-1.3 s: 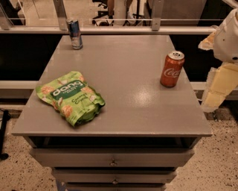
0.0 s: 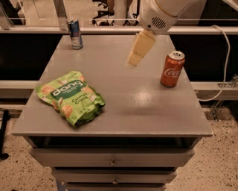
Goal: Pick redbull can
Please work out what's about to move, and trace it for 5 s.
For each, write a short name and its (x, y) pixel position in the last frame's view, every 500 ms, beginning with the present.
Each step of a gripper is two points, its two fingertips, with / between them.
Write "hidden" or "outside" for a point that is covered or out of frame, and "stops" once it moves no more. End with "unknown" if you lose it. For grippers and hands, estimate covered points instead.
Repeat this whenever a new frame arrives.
blue and silver Red Bull can: (75, 34) (75, 34) (75, 34) (75, 34) (75, 34) (75, 34) (75, 34) (75, 34) (75, 34) (76, 34) (80, 32)
robot gripper: (130, 67)/(135, 16) (126, 65)/(134, 16) (113, 60)/(127, 16) (93, 48)/(111, 13) (78, 37)/(99, 8) (68, 32)/(89, 9) (56, 31)/(77, 12) (51, 33)/(71, 15) (53, 35)/(69, 19) (63, 32)/(74, 23) (71, 29)/(80, 22)

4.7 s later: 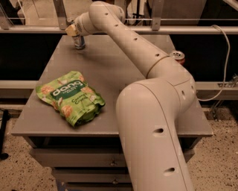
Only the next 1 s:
blue and silver Red Bull can: (76, 34) (81, 27) (85, 14)
robot gripper: (67, 31)/(75, 24) (73, 24)/(81, 17) (76, 10)/(84, 4)

